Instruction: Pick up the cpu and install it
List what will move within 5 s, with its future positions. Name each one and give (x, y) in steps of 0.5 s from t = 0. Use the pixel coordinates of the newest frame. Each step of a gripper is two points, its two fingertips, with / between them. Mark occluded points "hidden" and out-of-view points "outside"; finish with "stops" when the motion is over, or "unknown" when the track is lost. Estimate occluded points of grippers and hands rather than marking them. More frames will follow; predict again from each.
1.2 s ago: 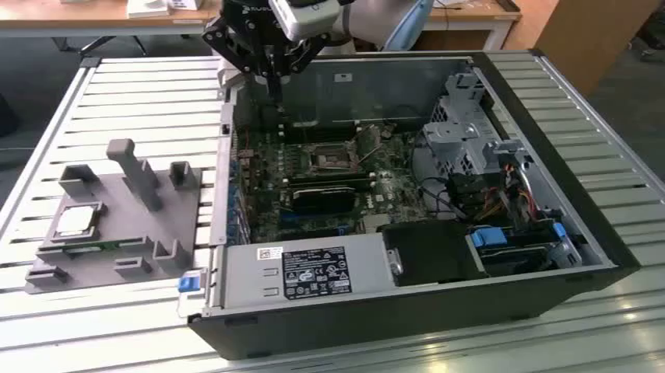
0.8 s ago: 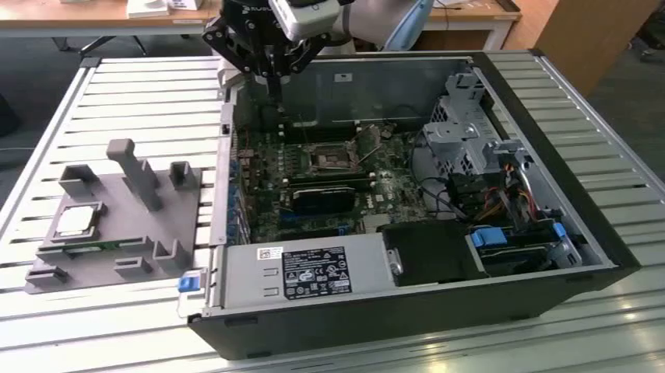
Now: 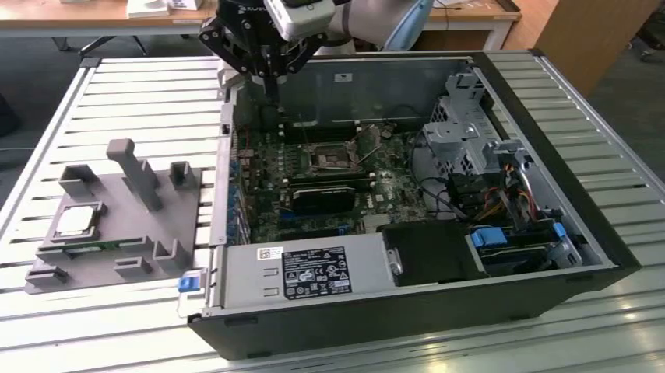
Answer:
gripper: (275, 116)/(274, 116) (269, 117)/(268, 117) (264, 117)/(263, 117) (259, 118)/(258, 118) (253, 118)/(253, 118) (248, 119)/(248, 119) (243, 120)/(242, 120) (239, 120)/(238, 120) (235, 120)/(235, 120) stops

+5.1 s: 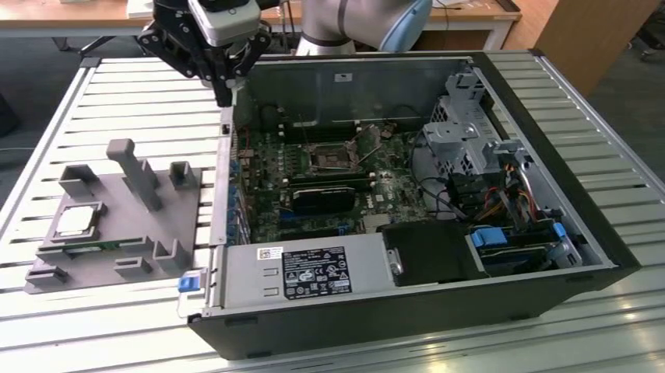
gripper: (230, 121)/(229, 121) (228, 122)/(227, 122) (225, 122)/(225, 122) (222, 123)/(222, 123) (220, 123)/(219, 123) (217, 124)/(216, 124) (213, 124)/(213, 124) (209, 124)/(209, 125) (206, 125)/(205, 125) (202, 125)/(201, 125) (198, 126)/(197, 126)

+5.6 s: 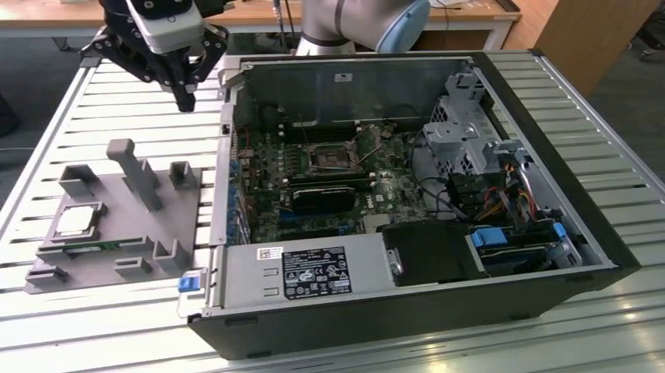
gripper: (194, 126)/(193, 126) (190, 127)/(190, 127) (187, 127)/(187, 127) (184, 128)/(184, 128) (181, 129)/(181, 129) (178, 129)/(177, 129) (175, 130)/(175, 130) (173, 130)/(172, 130) (170, 131)/(170, 131) (167, 131)/(167, 131) (165, 132)/(164, 132)

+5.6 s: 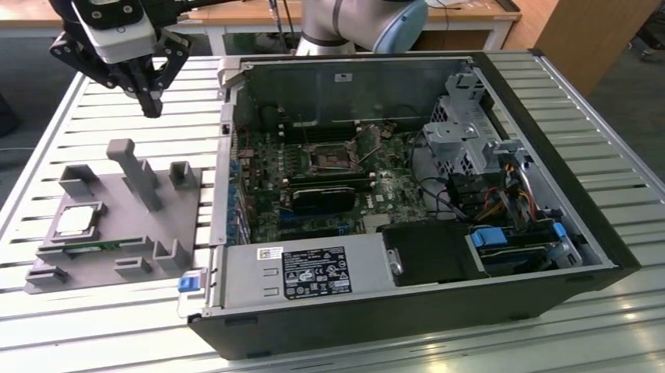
gripper: (162, 133)/(162, 133) (160, 133)/(160, 133) (158, 134)/(158, 134) (156, 134)/(156, 134) (154, 135)/(154, 135) (152, 135)/(151, 135) (149, 136)/(149, 136) (147, 136)/(146, 136) (143, 137)/(143, 137) (140, 137)/(140, 137) (138, 138)/(137, 138)

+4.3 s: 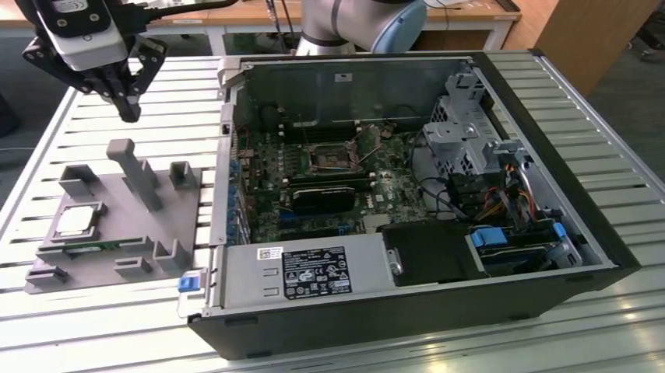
gripper: (142, 137)/(141, 137) (139, 138)/(138, 138) (136, 138)/(136, 138) (134, 139)/(133, 139) (131, 139)/(131, 139) (128, 140)/(128, 140) (125, 140)/(125, 140) (118, 141)/(117, 141) (111, 142)/(111, 142) (107, 143)/(107, 143) (104, 144)/(103, 144)

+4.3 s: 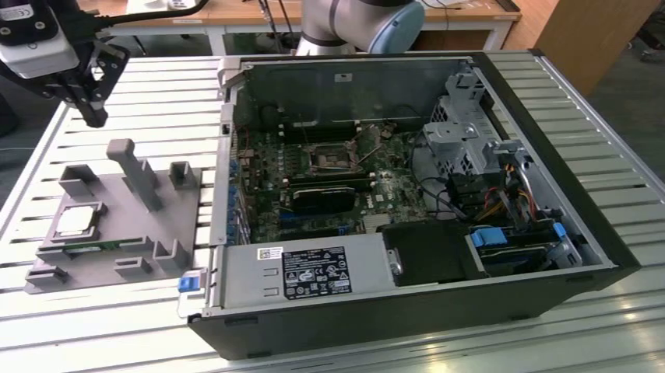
gripper: (109, 143)/(108, 143) (105, 143)/(105, 143) (102, 144)/(101, 144) (99, 145)/(98, 145) (97, 146)/(96, 146) (95, 147)/(95, 147) (94, 148)/(93, 148) stops

